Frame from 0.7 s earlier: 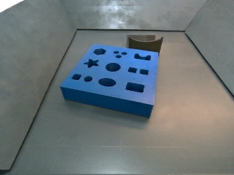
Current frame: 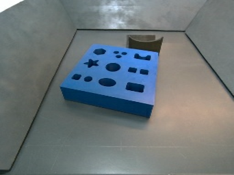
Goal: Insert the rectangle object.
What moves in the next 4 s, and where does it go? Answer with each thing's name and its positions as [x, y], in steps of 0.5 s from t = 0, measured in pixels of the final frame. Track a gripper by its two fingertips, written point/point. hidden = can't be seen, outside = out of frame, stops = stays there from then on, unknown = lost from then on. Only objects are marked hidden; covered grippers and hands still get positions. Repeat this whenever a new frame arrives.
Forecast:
light blue rectangular block: hidden hidden hidden hidden [133, 11] [132, 23] [130, 41] [130, 55] [131, 70]
robot gripper: outside outside outside outside outside [136, 18]/[130, 14] [131, 44]/[130, 38] [130, 59]/[131, 53] [130, 75]/[132, 68]

